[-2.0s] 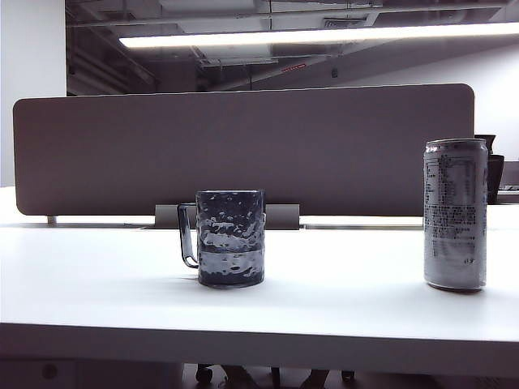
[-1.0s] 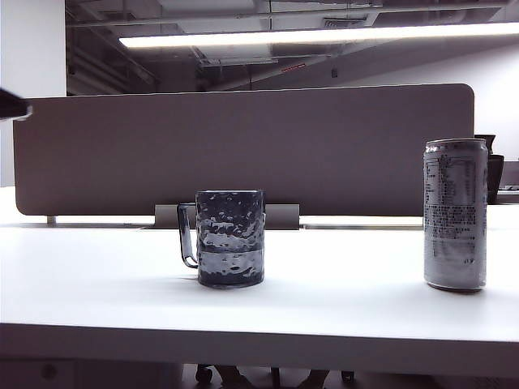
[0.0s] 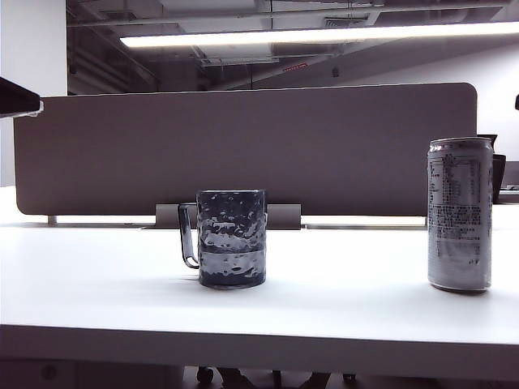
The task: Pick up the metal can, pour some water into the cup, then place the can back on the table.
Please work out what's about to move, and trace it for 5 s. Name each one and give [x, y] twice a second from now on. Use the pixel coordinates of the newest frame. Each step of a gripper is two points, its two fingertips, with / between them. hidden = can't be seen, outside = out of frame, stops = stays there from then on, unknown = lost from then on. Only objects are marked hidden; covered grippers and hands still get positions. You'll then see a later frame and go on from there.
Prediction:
silver metal can: [457, 215] [457, 215] [457, 215] [457, 215] [457, 215] [457, 215] [454, 214] [414, 208] [361, 186] [322, 165] [297, 156]
robot's left gripper: [30, 100]/[30, 100] [30, 100]/[30, 100] [30, 100]/[30, 100] [30, 100]/[30, 100] [30, 100]/[30, 100] [30, 100]/[30, 100] [30, 100]/[30, 100] [30, 100]/[30, 100] [30, 100]/[30, 100] [15, 107]/[15, 107] [15, 106]/[15, 106]
robot's right gripper: outside [482, 150]/outside [418, 180]/[493, 191] [417, 187]/[494, 198] [412, 183]/[478, 192] [419, 188]/[472, 195] [424, 188]/[468, 194] [380, 185]/[419, 187] [325, 171]/[358, 169] [286, 157]/[316, 150] [259, 156]/[285, 142]

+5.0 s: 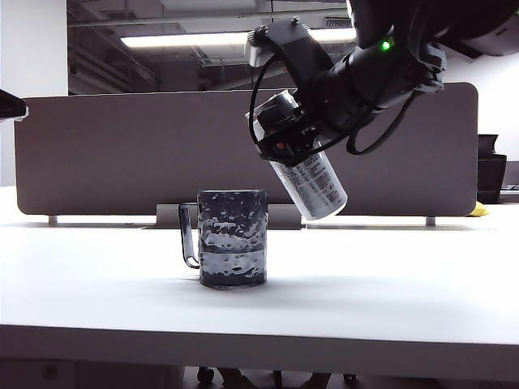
silver metal can: [297, 156] [296, 156] [296, 156] [296, 154] [292, 151] [292, 150] [291, 146] [288, 141] [280, 137] stops
robot's right gripper: [259, 156]/[285, 142] [259, 161]/[282, 142] [259, 166]/[278, 142] [261, 169]/[276, 141] [258, 169]/[271, 140] [260, 170]/[269, 139] [259, 169]/[266, 136] [260, 164]/[264, 129] [252, 158]/[254, 123] [255, 161]/[256, 126] [256, 161]/[257, 126]

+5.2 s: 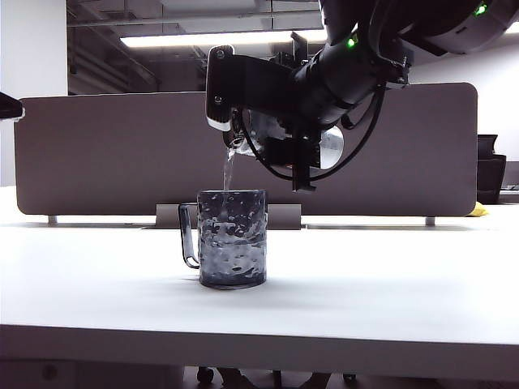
silver metal can: [283, 138] [283, 138] [284, 138] [286, 138] [290, 139] [303, 153] [360, 169] [426, 184] [416, 209] [415, 214] [415, 214]
robot's left gripper: [12, 108]/[12, 108] [12, 108]/[12, 108] [12, 108]/[12, 108] [12, 108]/[12, 108] [12, 108]/[12, 108] [12, 108]/[12, 108] [12, 108]/[12, 108] [12, 108]/[12, 108] [12, 108]/[12, 108] [8, 109]/[8, 109] outside
robot's right gripper: [256, 161]/[257, 126] [257, 161]/[257, 126] [257, 161]/[257, 126] [255, 160]/[255, 125] [259, 159]/[265, 125] [261, 154]/[284, 129] [321, 142]/[357, 134] [389, 160]/[429, 162] [366, 178]/[434, 184] [370, 174]/[436, 180] outside/[478, 13]

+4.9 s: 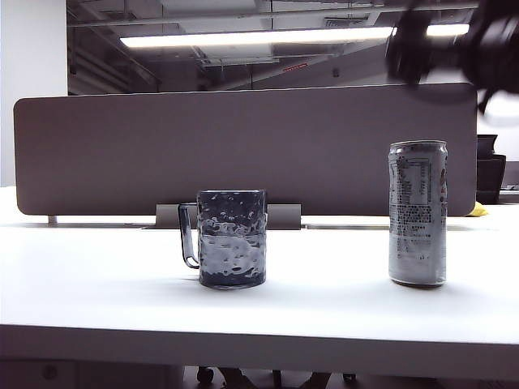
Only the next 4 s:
robot's right gripper: [392, 56]/[461, 65] outside outside outside outside outside outside outside outside

